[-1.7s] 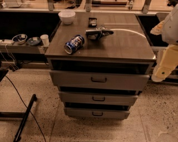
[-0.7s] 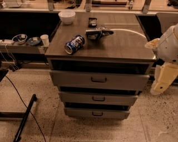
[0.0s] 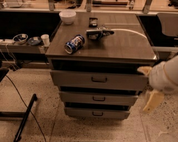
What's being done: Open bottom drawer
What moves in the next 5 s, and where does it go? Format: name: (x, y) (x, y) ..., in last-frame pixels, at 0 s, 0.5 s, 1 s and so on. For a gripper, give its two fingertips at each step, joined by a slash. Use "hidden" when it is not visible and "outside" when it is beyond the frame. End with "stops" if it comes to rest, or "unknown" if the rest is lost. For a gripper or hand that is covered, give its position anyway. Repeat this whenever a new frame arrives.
robot gripper with yellow fingers: (138, 70)/(143, 112) (133, 76)/(140, 117) (129, 84)/(135, 123) (127, 92)/(130, 127) (124, 94)/(128, 128) (120, 97)/(125, 129) (116, 102)/(121, 131) (114, 103)/(120, 132) (114, 106)/(119, 133) (113, 109)/(119, 134) (114, 110)/(118, 133)

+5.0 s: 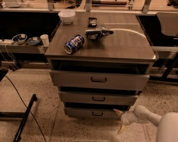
gray drawer with black handle: (97, 111) (97, 111) (97, 111) (97, 111) (97, 114) (97, 117) (97, 118) stops
robot gripper with yellow fingers: (114, 110)/(118, 133) (114, 108)/(117, 131) (113, 108)/(115, 128) (113, 110)/(113, 124) (113, 114)/(113, 125) (112, 117)/(113, 126) (110, 116)/(111, 126) (109, 116)/(109, 123) (108, 118)/(108, 121) (107, 119)/(108, 121) (107, 120)/(107, 121)

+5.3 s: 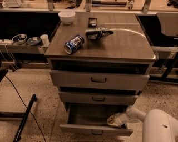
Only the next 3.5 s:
gray drawer with black handle: (97, 119) (97, 119) (97, 121) (96, 123) (96, 125) stops
robot gripper with yellow fingers: (107, 121)/(107, 122) (107, 123)/(108, 124) (109, 126)/(109, 128) (112, 131)/(112, 132) (114, 135)/(114, 136) (116, 134)/(116, 135) (117, 132)/(118, 133) (117, 132)/(118, 133)

